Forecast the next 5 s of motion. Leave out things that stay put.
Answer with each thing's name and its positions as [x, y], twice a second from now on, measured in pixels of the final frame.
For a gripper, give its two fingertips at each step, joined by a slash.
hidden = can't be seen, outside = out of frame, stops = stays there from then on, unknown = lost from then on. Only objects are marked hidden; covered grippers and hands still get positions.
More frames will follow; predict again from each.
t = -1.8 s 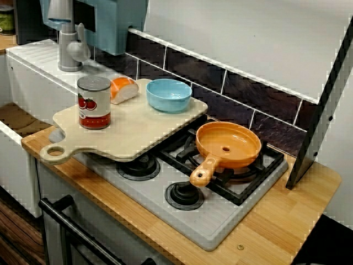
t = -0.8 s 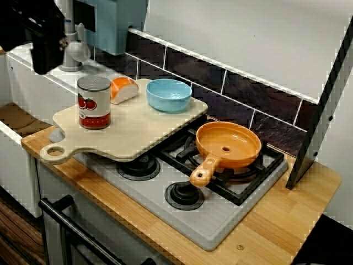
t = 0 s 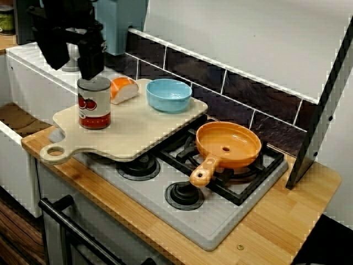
black robot gripper: [57, 68]/[88, 79] [74, 69]/[105, 75] [84, 85]/[119, 92] [98, 99]/[133, 106] [98, 89]/[131, 93] [98, 83]/[131, 88] [98, 82]/[131, 87] [98, 82]/[131, 87] [98, 83]/[131, 88] [105, 91]/[138, 97] [115, 108]/[147, 119]

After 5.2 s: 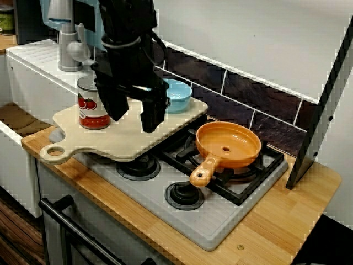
tomato can: [94, 103] [93, 102] [92, 100] [91, 98] [87, 94] [79, 90] [60, 92] [55, 105] [50, 117] [48, 122] [48, 122]
black robot gripper: [117, 120]/[148, 132] [120, 123]/[141, 130] [123, 125]/[133, 129] [118, 117]/[124, 119] [103, 100]/[108, 102] [94, 96]/[99, 97] [89, 89]/[95, 91] [88, 84]/[103, 88] [88, 78]/[111, 84] [90, 76]/[117, 82] [94, 77]/[121, 84]

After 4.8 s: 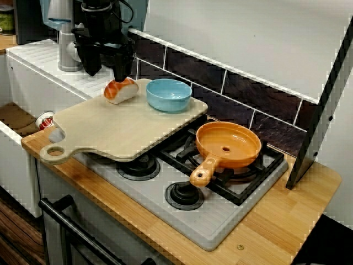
toy salmon sushi: [122, 91] [122, 91] [122, 91] [122, 91] [122, 91] [121, 91] [120, 91] [119, 90] [116, 89] [113, 83] [110, 73]
black robot gripper: [92, 76]/[120, 82] [97, 80]/[123, 87] [100, 82]/[125, 89] [100, 80]/[124, 87] [101, 81]/[125, 88] [104, 86]/[128, 93] [108, 91]/[131, 98] [108, 91]/[128, 98] [106, 91]/[124, 97] [104, 84]/[122, 91] [101, 76]/[120, 82]

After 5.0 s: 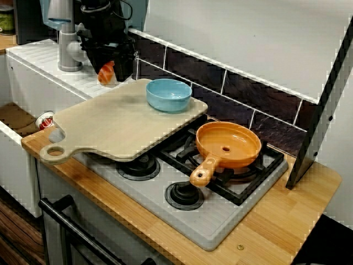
toy salmon sushi: [110, 73] [117, 75] [129, 74] [141, 72] [153, 70] [164, 82] [170, 89] stops
black robot gripper: [101, 76]/[120, 82] [108, 78]/[128, 84] [120, 76]/[140, 81] [132, 74]/[152, 79] [145, 72]/[164, 77] [143, 75]/[166, 79] [139, 75]/[165, 79] [131, 71]/[157, 74] [124, 70]/[149, 75] [123, 78]/[148, 85] [128, 84]/[151, 94]

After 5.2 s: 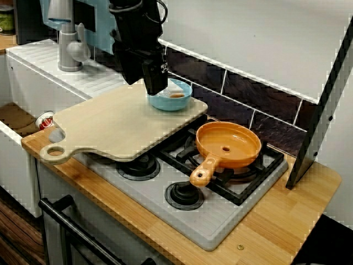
orange frying pan: [226, 150] [226, 150] [226, 150] [226, 150] [226, 150] [226, 150] [226, 150] [226, 150] [223, 148] [218, 144] [213, 141]
black robot gripper: [131, 84]/[152, 95] [139, 100]/[159, 113] [149, 115]/[168, 131] [157, 118]/[180, 132] [164, 120]/[191, 132] [174, 121]/[202, 131] [178, 123]/[206, 132] [183, 133]/[207, 142] [186, 138]/[206, 146] [185, 135]/[200, 141] [185, 132]/[195, 136]

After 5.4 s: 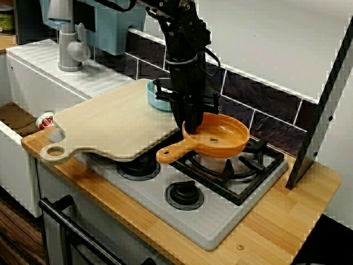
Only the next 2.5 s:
orange frying pan: [208, 137] [204, 123] [201, 105] [192, 86] [172, 74] [149, 74]
black robot gripper: [184, 130]/[190, 132] [180, 116]/[186, 119] [175, 99]/[181, 101] [166, 81]/[173, 83] [147, 70]/[154, 73] [123, 69]/[131, 72]

